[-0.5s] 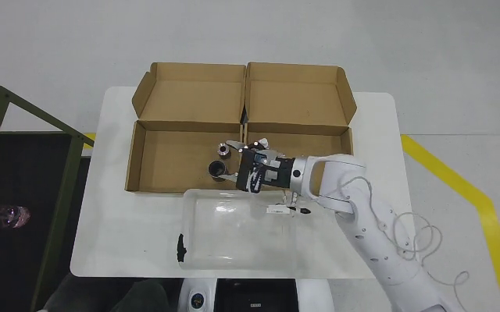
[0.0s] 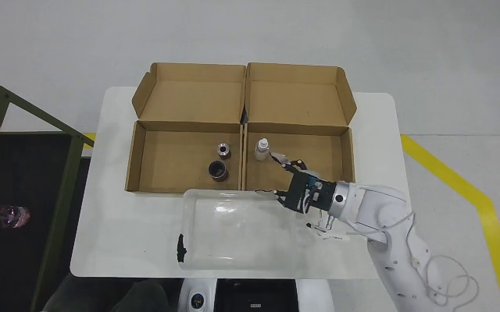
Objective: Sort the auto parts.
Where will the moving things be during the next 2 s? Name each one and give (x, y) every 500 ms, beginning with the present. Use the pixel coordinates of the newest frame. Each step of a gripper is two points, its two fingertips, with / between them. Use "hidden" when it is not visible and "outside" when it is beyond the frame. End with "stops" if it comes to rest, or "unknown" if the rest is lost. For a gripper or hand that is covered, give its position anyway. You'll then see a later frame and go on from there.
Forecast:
robot's right gripper: (257, 194)/(271, 153) (288, 198)/(317, 153) (324, 199)/(363, 160) (342, 200)/(388, 165) (343, 200)/(390, 165)

